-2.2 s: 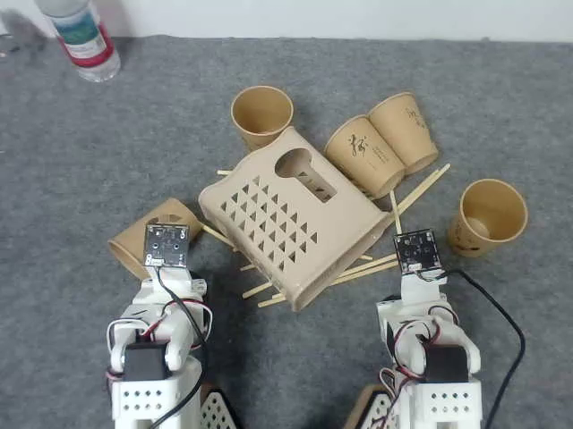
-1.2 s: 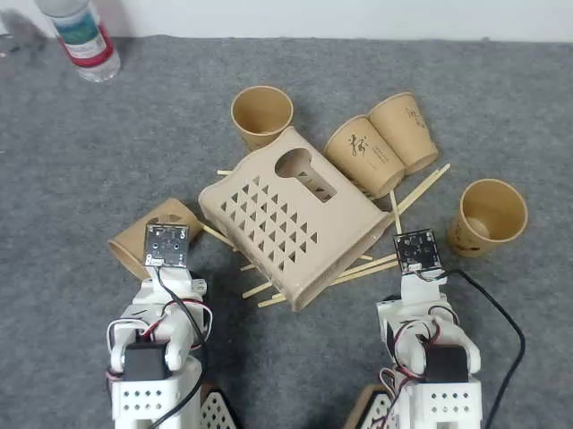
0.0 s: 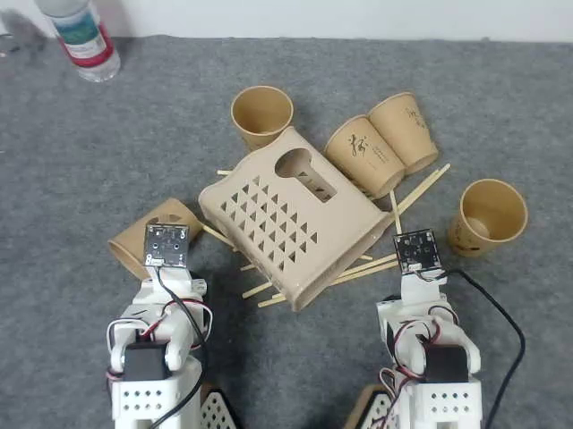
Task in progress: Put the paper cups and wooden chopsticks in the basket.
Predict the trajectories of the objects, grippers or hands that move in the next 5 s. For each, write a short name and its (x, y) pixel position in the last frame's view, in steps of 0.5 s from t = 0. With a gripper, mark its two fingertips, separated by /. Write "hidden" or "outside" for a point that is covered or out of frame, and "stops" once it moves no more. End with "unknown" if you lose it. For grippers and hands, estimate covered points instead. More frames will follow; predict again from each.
left gripper: (174, 302)/(179, 302) (177, 302)/(182, 302) (180, 303)/(185, 303) (177, 264)/(183, 264) (166, 168)/(171, 168) (69, 248)/(75, 246) (17, 391)/(21, 383) outside outside outside (37, 321)/(41, 312)
right gripper: (406, 306)/(411, 306) (403, 306)/(408, 306) (400, 306)/(405, 306) (398, 269)/(403, 268) (395, 176)/(401, 175) (469, 219)/(476, 218) (528, 404)/(536, 402) outside outside outside (534, 425)/(541, 422)

